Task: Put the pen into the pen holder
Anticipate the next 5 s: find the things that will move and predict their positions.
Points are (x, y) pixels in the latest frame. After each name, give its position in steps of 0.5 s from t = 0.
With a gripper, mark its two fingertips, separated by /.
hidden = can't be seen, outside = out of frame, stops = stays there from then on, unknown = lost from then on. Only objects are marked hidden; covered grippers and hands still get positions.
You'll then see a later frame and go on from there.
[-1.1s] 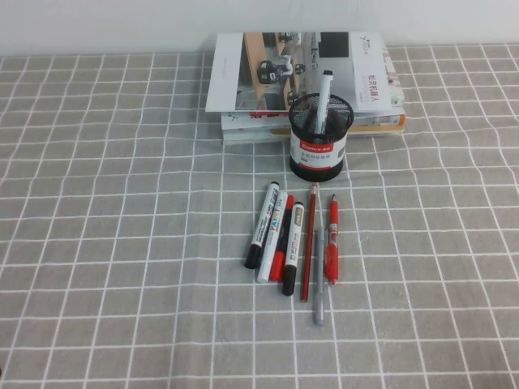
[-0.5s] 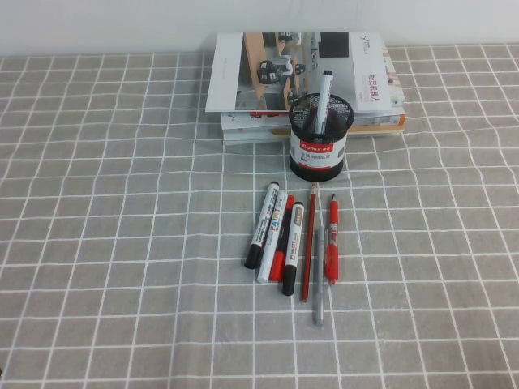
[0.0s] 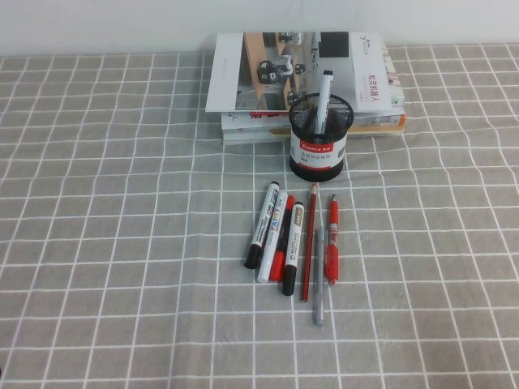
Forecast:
red pen: (332, 239) (332, 239) (332, 239) (332, 239) (332, 239) (332, 239) (332, 239) (332, 239) (332, 239) (332, 239) (351, 241)
silver-grey pen: (319, 276) (319, 276) (319, 276) (319, 276) (319, 276) (319, 276) (319, 276) (319, 276) (319, 276) (319, 276) (338, 276)
robot's right gripper: outside outside outside outside outside outside outside (471, 212)/(471, 212) (352, 208)/(354, 208) (324, 224)/(343, 220) (341, 224)/(346, 223)

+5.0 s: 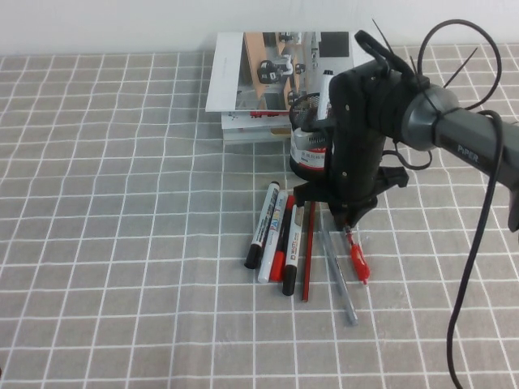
red pen: (352, 241) (385, 189) (401, 99) (362, 50) (331, 98) (322, 112) stops
white marker with black cap: (322, 116) (322, 116) (322, 116) (322, 116) (317, 116) (311, 116) stops
robot's right gripper: (342, 224)/(347, 223) (362, 162)/(367, 161) (405, 57)/(411, 57) (353, 26)/(358, 25) (329, 75)/(355, 68) outside (458, 101)/(458, 101) outside outside outside outside

